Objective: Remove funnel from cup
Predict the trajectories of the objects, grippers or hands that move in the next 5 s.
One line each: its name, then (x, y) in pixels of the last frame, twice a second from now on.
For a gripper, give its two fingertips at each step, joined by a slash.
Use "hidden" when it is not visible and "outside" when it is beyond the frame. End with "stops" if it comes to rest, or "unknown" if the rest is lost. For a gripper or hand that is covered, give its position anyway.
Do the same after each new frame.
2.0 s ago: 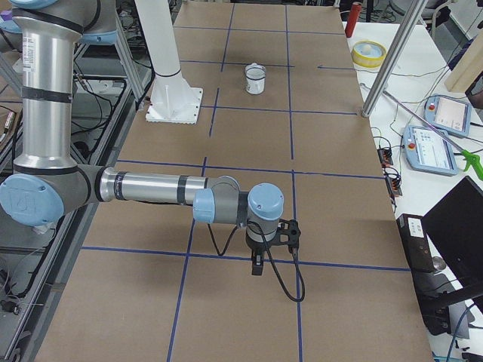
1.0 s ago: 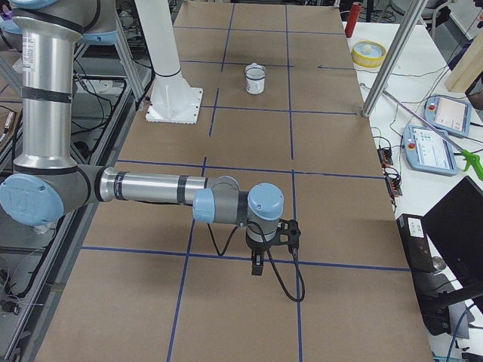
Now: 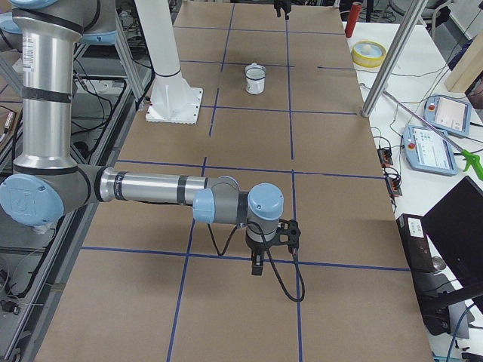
clear glass funnel: (255, 74) (255, 74) (255, 74) (255, 74) (255, 74) (255, 73) (254, 71) (261, 64) (280, 52) (297, 43) (304, 51)
robot's left gripper: (277, 26)/(285, 29) (272, 48)/(283, 53) (259, 62)/(270, 68) (254, 71)/(265, 78) (257, 74)/(265, 79) (259, 77)/(263, 79) (260, 77)/(261, 77) (262, 67)/(263, 67) (286, 49)/(286, 49) (308, 41)/(309, 40) (321, 46)/(321, 45)

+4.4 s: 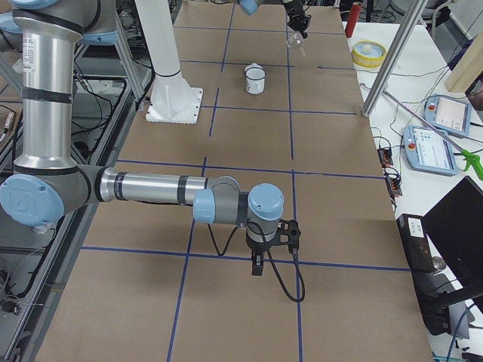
clear glass funnel: (296, 42) (303, 50) (310, 58) (310, 66) (309, 72) (311, 74) stops
robot's left gripper: (305, 41)/(306, 40) (320, 45)/(320, 45) (319, 52)/(319, 51) (313, 63)/(313, 63) (313, 67)/(314, 66) (313, 68)/(314, 67) (303, 67)/(312, 63) (283, 55)/(294, 56) (268, 47)/(277, 52) (255, 56)/(264, 62) (252, 62)/(260, 68)

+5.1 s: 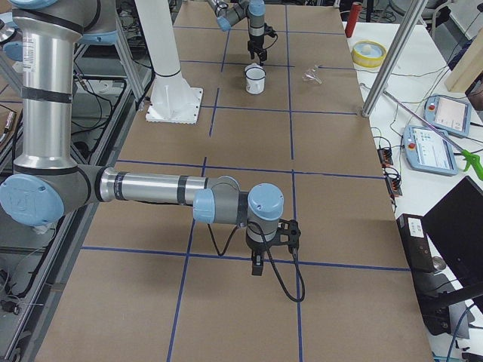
robot's left gripper: (251, 63)/(259, 69) (251, 65)/(258, 71) (251, 68)/(255, 71) (250, 68)/(253, 70) (252, 57)/(256, 59) (254, 54)/(258, 56) (250, 63)/(255, 66) (251, 65)/(255, 68) stops

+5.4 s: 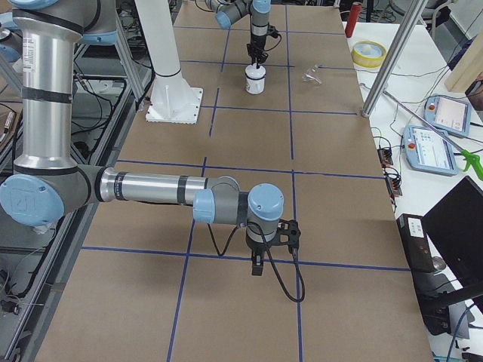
robot's left gripper: (252, 68)/(256, 71) (252, 68)/(256, 71) (253, 69)/(257, 72) (251, 66)/(259, 72) (268, 48)/(276, 56) (285, 12)/(289, 21) outside outside/(290, 3) outside outside outside

